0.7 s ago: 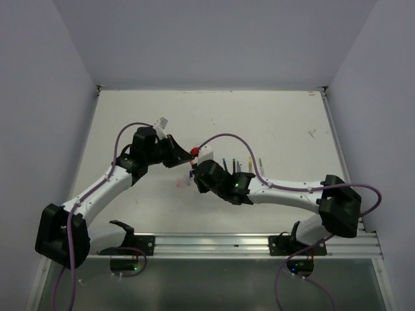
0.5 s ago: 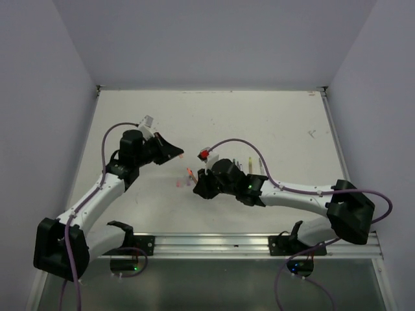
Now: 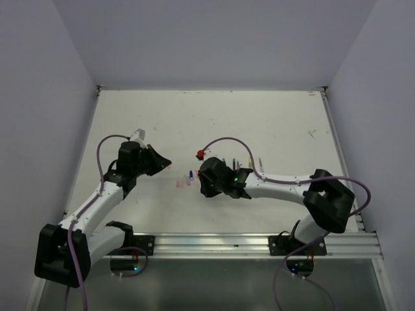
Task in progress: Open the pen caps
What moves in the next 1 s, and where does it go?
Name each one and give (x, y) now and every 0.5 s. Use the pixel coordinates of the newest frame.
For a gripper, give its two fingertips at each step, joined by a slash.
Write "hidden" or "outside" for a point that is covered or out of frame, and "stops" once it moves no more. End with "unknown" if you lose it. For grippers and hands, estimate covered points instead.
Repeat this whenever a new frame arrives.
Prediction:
orange pen cap: (169, 166) (170, 184) (175, 185)
robot's left gripper: (169, 163)/(169, 162) (169, 183)/(169, 182) (170, 182)/(175, 179)
robot's right gripper: (202, 191)/(204, 190) (212, 189)/(214, 188) (216, 183)/(219, 183)

